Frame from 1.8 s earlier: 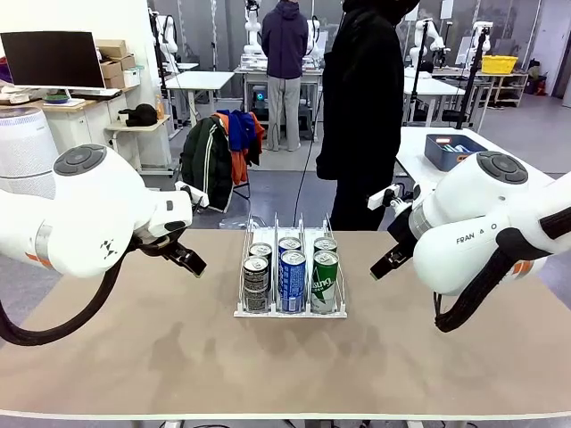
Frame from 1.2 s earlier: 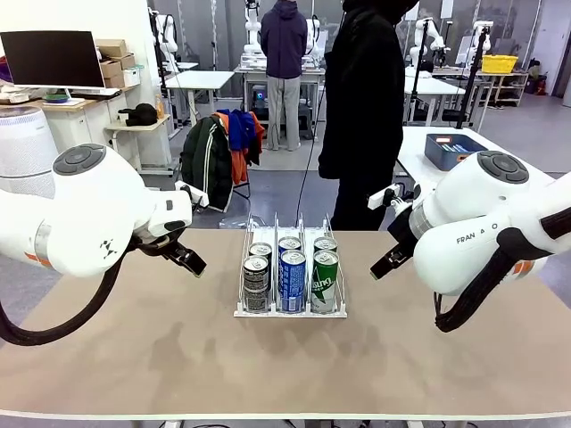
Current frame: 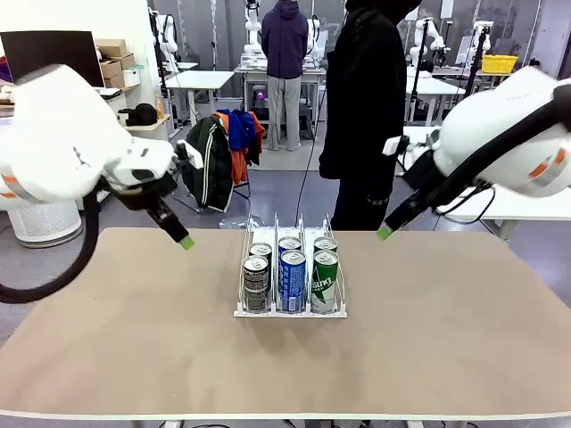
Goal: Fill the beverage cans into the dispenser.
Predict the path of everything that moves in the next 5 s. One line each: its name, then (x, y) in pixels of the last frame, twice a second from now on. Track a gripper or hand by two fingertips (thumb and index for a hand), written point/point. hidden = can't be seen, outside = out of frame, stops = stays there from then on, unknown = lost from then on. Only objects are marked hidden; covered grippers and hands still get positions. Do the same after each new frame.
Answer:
robot's left gripper: (189, 245)/(173, 223) (159, 201)/(142, 179) (136, 187)/(119, 161) (136, 188)/(117, 162) (136, 187)/(117, 161) (136, 187)/(118, 161) (136, 187)/(118, 161) (136, 187)/(118, 161) (136, 187)/(118, 161) (128, 151)/(106, 127) (126, 105)/(101, 88)
robot's right gripper: (401, 222)/(381, 235) (426, 178)/(414, 193) (454, 158)/(445, 171) (458, 159)/(447, 172) (458, 147)/(452, 160) (476, 86)/(469, 98) (483, 78)/(467, 90) stops

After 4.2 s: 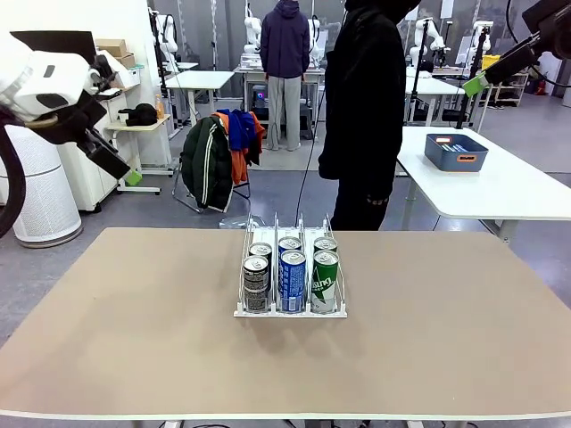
robot's left gripper: (136, 183)/(117, 158) (122, 125)/(98, 103) (131, 106)/(106, 89) (130, 106)/(105, 89) (130, 117)/(109, 103) (114, 90)/(93, 76) (114, 87)/(93, 73) stops
robot's right gripper: (482, 80)/(466, 92) (482, 80)/(465, 92) (482, 80)/(465, 92) (482, 80)/(465, 92) (482, 80)/(465, 92) (487, 74)/(471, 87) (507, 61)/(494, 77) stops

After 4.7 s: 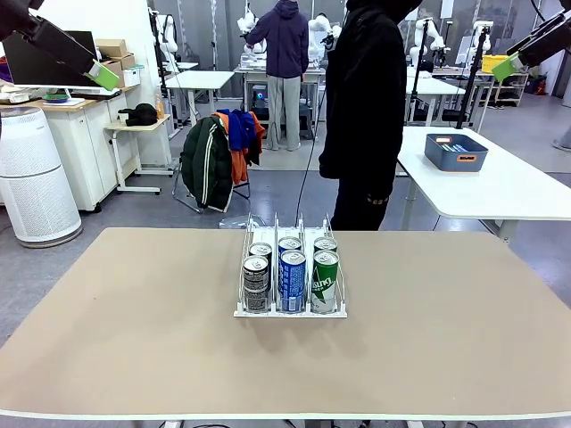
blue plastic bin with orange trim: (456, 152) (456, 152) (455, 152) (455, 152) (445, 139) (435, 126) (425, 113) (406, 118) (348, 128) (295, 128) (286, 132)
hand on the left: outside outside outside (467, 151)/(472, 158) (448, 136)/(452, 144) (428, 122)/(433, 130) (408, 108)/(413, 117) (374, 110)/(378, 119) (305, 112)/(310, 128) (250, 115)/(250, 130) (241, 118)/(240, 132)
hand on the right: outside outside outside outside outside outside (420, 95)/(430, 96) (418, 102)/(431, 103) (373, 111)/(388, 114) (329, 111)/(344, 119) (321, 114)/(335, 123)

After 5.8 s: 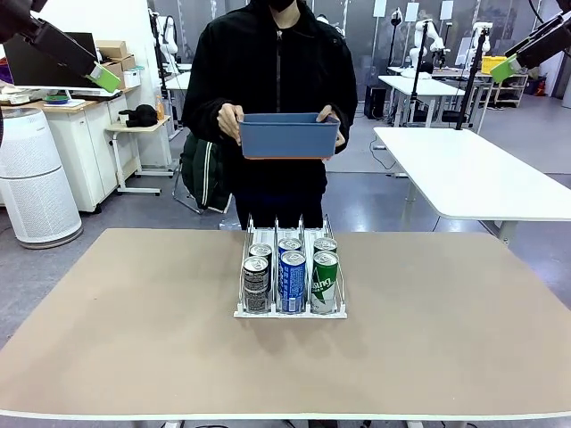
black Pepsi can with lime-green band: hidden hidden hidden hidden (277, 109) (245, 104) (205, 97) (204, 129) (192, 133) (170, 125) (166, 119)
hand on the left: (242, 119)/(242, 135) (251, 123)/(252, 136) (277, 126)/(274, 135) (275, 112)/(276, 120) (273, 97)/(279, 106) (238, 93)/(245, 104) (194, 90)/(203, 105) (208, 117)/(181, 136) (210, 128)/(176, 141) (194, 133)/(153, 128) (192, 128)/(151, 124)

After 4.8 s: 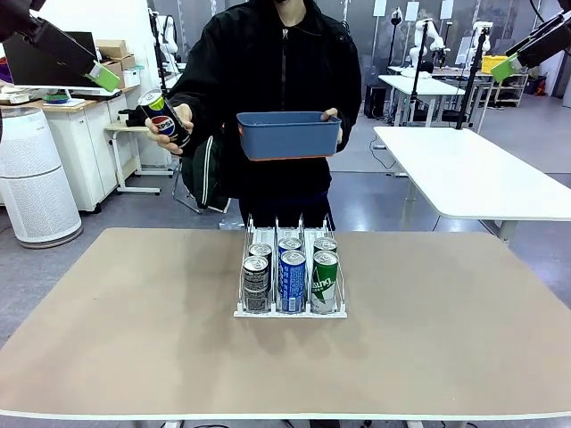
black Pepsi can with lime-green band: (165, 119) (167, 119) (166, 124) (166, 127) stops
hand on the left: (191, 128)/(150, 123) (193, 129)/(153, 127) (195, 136)/(155, 136) (195, 138)/(156, 140) stops
robot's left gripper: (114, 86)/(94, 72) (114, 86)/(94, 72) (114, 86)/(94, 72) (126, 94)/(104, 75) (147, 102)/(125, 83) (155, 112)/(135, 91) (163, 117)/(143, 97) (168, 125)/(149, 106) (170, 132)/(151, 114) (173, 135)/(153, 119) (170, 133)/(164, 129)

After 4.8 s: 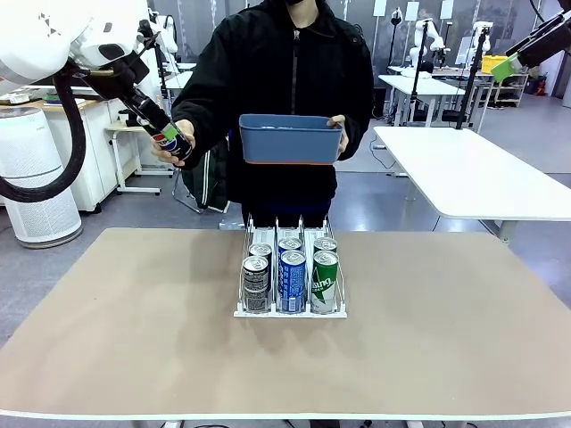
black Pepsi can with lime-green band: (166, 131) (166, 130) (165, 129) (166, 130) (166, 131) (166, 132) (166, 134) (166, 135) (166, 135) (166, 135) (175, 144)
hand on the left: (194, 143)/(156, 144) (194, 142)/(156, 144) (193, 141)/(155, 143) (194, 142)/(156, 144) (194, 142)/(156, 144) (188, 135)/(151, 145) (175, 119)/(139, 147) (208, 112)/(196, 143) (236, 109)/(240, 141) stops
robot's left gripper: (172, 135)/(158, 124) (172, 134)/(160, 124) (171, 134)/(160, 125) (173, 134)/(160, 124) (173, 135)/(160, 124) (173, 135)/(161, 125) (173, 136)/(161, 125) (173, 136)/(160, 125) (173, 136)/(160, 125) (173, 136)/(161, 125) (183, 146)/(168, 136)

